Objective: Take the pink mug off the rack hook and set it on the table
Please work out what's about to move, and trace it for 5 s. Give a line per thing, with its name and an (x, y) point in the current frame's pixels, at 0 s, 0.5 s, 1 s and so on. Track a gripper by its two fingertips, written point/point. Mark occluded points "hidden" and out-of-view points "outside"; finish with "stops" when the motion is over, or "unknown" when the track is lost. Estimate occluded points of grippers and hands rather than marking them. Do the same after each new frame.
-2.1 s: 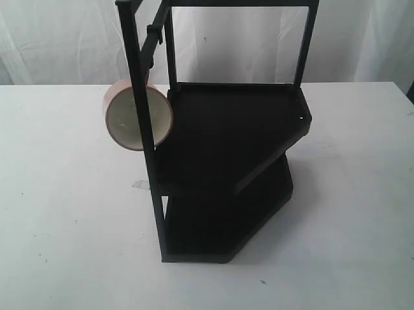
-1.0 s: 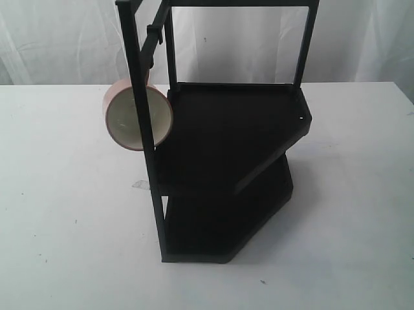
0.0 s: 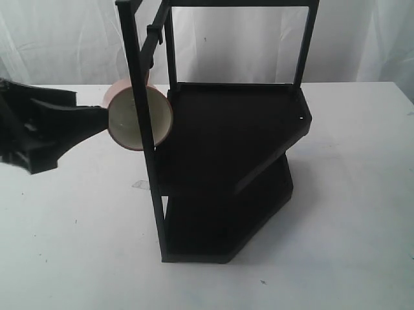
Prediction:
pink mug: (137, 114) (135, 112) (132, 110) (131, 108) (130, 106) (130, 105) (112, 84) (86, 79) (69, 97) (77, 121) (97, 168)
robot's left gripper: (68, 102)/(102, 113) (98, 96)/(134, 107) (91, 87)/(129, 97) (102, 85)/(137, 93) (108, 94)/(133, 100) (116, 96)/(128, 99) (98, 68)/(112, 71) (45, 72)/(59, 78) (43, 75)/(58, 81) (51, 109)/(65, 113) (86, 149)/(98, 151)

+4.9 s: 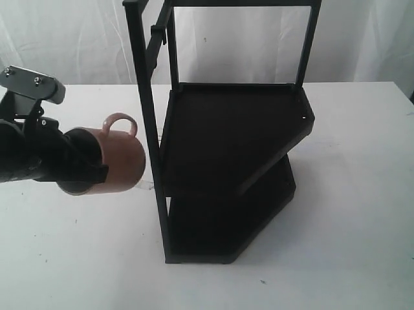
pink mug: (102, 159) (77, 204) (62, 188) (100, 168) (114, 170) (116, 173) (114, 176) (110, 181) stops
robot's left gripper: (85, 146)/(98, 149) (78, 182)/(88, 188) (46, 179)/(58, 185) (89, 165)/(100, 169) (103, 167)/(112, 171) (109, 166)/(118, 169) (102, 172)/(111, 176) (98, 175)/(107, 180) (96, 180)/(105, 184) (91, 169)/(110, 179) (87, 175)/(106, 184)

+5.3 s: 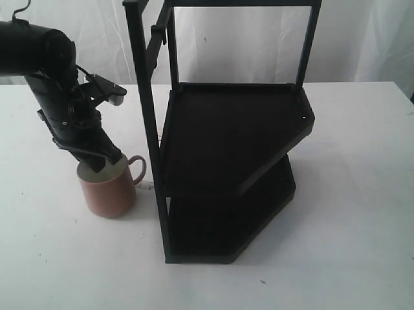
robot's left gripper: (86, 160)/(106, 169) (80, 137)/(101, 147) (69, 106)/(93, 115) (50, 76)/(78, 85) (34, 94)/(46, 97) outside outside outside outside outside outside

